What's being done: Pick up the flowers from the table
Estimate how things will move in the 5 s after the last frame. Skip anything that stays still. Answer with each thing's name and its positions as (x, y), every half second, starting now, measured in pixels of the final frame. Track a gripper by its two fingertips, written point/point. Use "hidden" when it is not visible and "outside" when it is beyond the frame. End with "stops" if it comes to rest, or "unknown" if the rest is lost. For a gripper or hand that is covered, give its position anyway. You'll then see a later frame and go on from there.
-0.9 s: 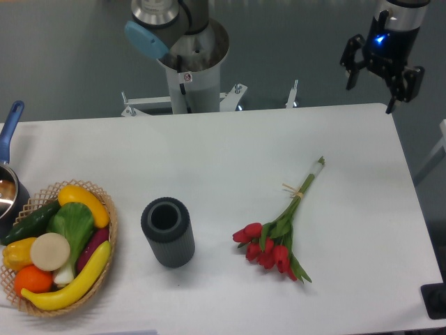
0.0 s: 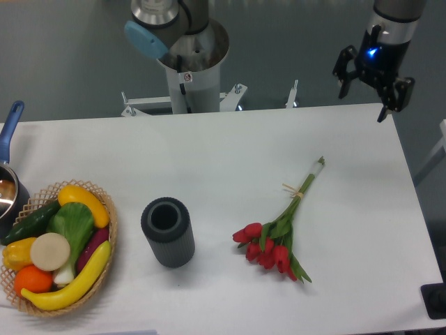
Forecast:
bouquet of red tulips: (281, 228) (281, 228) (281, 228) (281, 228) (281, 228) (281, 228) (281, 228) (281, 228) (280, 227) (284, 223) (300, 219)
gripper: (379, 119)/(344, 97) (371, 134)/(334, 114) (347, 172)/(311, 154) (324, 203)/(290, 184) (316, 222)/(282, 205) (312, 229)/(278, 212) (303, 229)/(270, 211) (297, 232)/(265, 214) (288, 233)/(266, 221) (287, 229)/(275, 222) (308, 219)/(295, 213)

